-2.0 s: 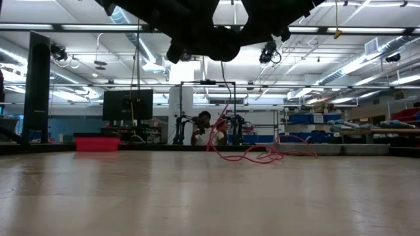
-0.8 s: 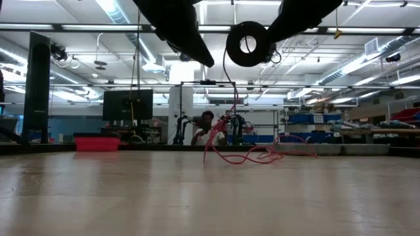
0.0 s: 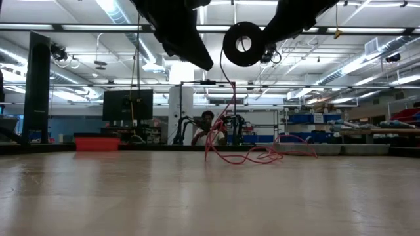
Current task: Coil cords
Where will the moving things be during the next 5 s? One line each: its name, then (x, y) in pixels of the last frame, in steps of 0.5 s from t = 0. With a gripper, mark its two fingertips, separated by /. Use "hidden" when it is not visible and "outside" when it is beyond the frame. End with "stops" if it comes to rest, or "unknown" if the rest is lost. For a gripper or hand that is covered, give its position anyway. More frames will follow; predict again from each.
black wire spool: (244, 44) (241, 50) (239, 41) (238, 38) (239, 38) (237, 38) (235, 39) (232, 39) (236, 45) (241, 53) (250, 47)
red cord: (243, 136) (242, 137) (241, 136) (240, 135) (240, 135) (244, 135) (250, 134) stops
robot's left gripper: (210, 69)/(211, 66) (211, 88)/(215, 84) (213, 99)/(218, 95) (217, 106)/(223, 103) (218, 103)/(223, 100) (222, 98)/(222, 98) (230, 82)/(230, 82) (232, 78)/(232, 78) (248, 52)/(248, 52) (231, 48)/(231, 48) (222, 55)/(222, 55)
robot's right gripper: (255, 45)/(255, 45) (253, 50)/(253, 50) (250, 38)/(250, 38) (250, 38)/(250, 39) (250, 39)/(250, 39) (250, 39)/(250, 39) (246, 43)/(246, 43) (244, 40)/(244, 40) (241, 52)/(241, 52) (253, 60)/(253, 60) (258, 47)/(258, 47)

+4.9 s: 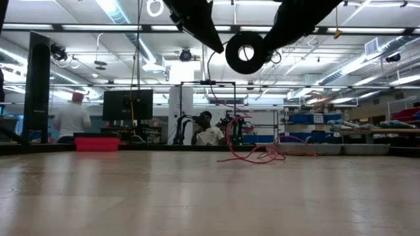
black wire spool: (246, 52) (264, 27) (264, 30) (256, 24) (248, 18) (240, 14) (237, 13) (235, 13) (233, 13) (234, 14) (236, 17)
red cord: (249, 132) (259, 132) (259, 133) (256, 133) (254, 133) (252, 132) (252, 132) (251, 132) (251, 132) (251, 132) (256, 128)
robot's left gripper: (221, 52)/(221, 52) (240, 53)/(240, 53) (240, 66)/(240, 66) (229, 76)/(233, 75) (231, 76)/(237, 71) (242, 71)/(248, 65) (245, 69)/(251, 63) (248, 62)/(255, 56) (249, 61)/(253, 57) (253, 55)/(253, 55) (263, 31)/(263, 31)
robot's right gripper: (257, 53)/(257, 53) (272, 29)/(272, 29) (272, 29)/(272, 29) (268, 27)/(268, 27) (259, 24)/(259, 24) (253, 14)/(253, 14) (251, 9)/(251, 9) (251, 8)/(251, 8) (244, 12)/(244, 12) (246, 14)/(246, 14) (246, 17)/(246, 17)

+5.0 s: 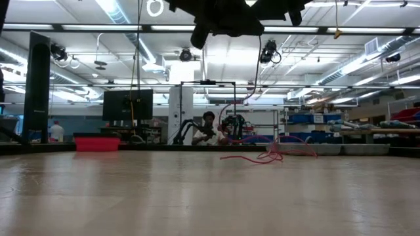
black wire spool: (236, 17) (237, 25) (239, 22) (237, 18) (235, 15) (243, 22) (253, 31) (251, 24) (250, 18) (244, 19) (241, 22)
red cord: (256, 128) (255, 122) (249, 119) (236, 122) (237, 126) (238, 129) (239, 131) (238, 130) stops
robot's left gripper: (263, 31)/(263, 31) (259, 7)/(259, 7) outside (203, 24)/(203, 24) (221, 46)/(221, 46) (219, 51)/(225, 47) (225, 36)/(230, 30) (231, 27)/(236, 20) (231, 32)/(235, 25) (235, 20)/(240, 12) (234, 21)/(235, 21)
robot's right gripper: (246, 17)/(246, 17) (249, 25)/(249, 25) (251, 23)/(251, 23) (249, 19)/(249, 19) (248, 17)/(248, 17) (251, 25)/(251, 25) (269, 32)/(269, 32) (260, 25)/(260, 25) (260, 18)/(260, 18) (254, 18)/(254, 18) (253, 18)/(252, 20)

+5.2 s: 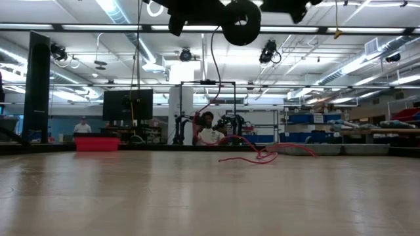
black wire spool: (241, 23) (248, 6) hidden hidden hidden hidden hidden (234, 16) hidden hidden hidden
red cord: (236, 128) (240, 125) (247, 120) (250, 119) (255, 119) (260, 118) (264, 117) (268, 117) (265, 116) (263, 115) (262, 114)
robot's left gripper: (234, 21)/(234, 21) (239, 2)/(239, 1) outside outside outside outside (221, 19)/(221, 18) (223, 10)/(223, 10) (238, 7)/(238, 6) outside outside
robot's right gripper: (263, 2)/(261, 9) (283, 39)/(281, 45) (251, 56)/(251, 60) (236, 49)/(236, 53) (236, 51)/(236, 52) (269, 40)/(269, 40) (292, 8)/(292, 8) outside outside outside outside

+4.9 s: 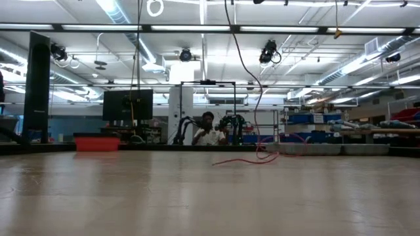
black wire spool: hidden hidden hidden hidden hidden hidden hidden hidden (250, 5) (251, 14) hidden
red cord: (261, 114) (265, 113) (268, 115) (269, 115) (270, 115) (271, 115) (272, 115) (285, 115) (304, 114) (318, 119) (289, 121)
robot's left gripper: outside outside outside outside outside outside outside outside outside (243, 13)/(243, 12) outside
robot's right gripper: outside outside outside (260, 28)/(259, 29) (263, 33)/(261, 37) (270, 32)/(266, 37) (270, 39)/(270, 39) (299, 22)/(299, 22) outside outside outside

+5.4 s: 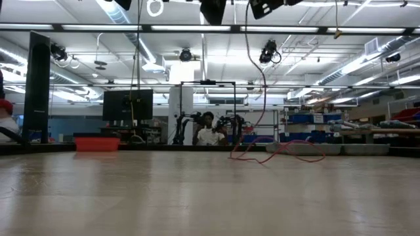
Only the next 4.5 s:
robot's right gripper: outside outside (262, 11)/(259, 14) (260, 22)/(258, 24) (262, 37)/(261, 39) (266, 32)/(264, 34) (263, 42)/(261, 44) (260, 49)/(259, 50) (255, 58)/(254, 59) (255, 59)/(254, 60)

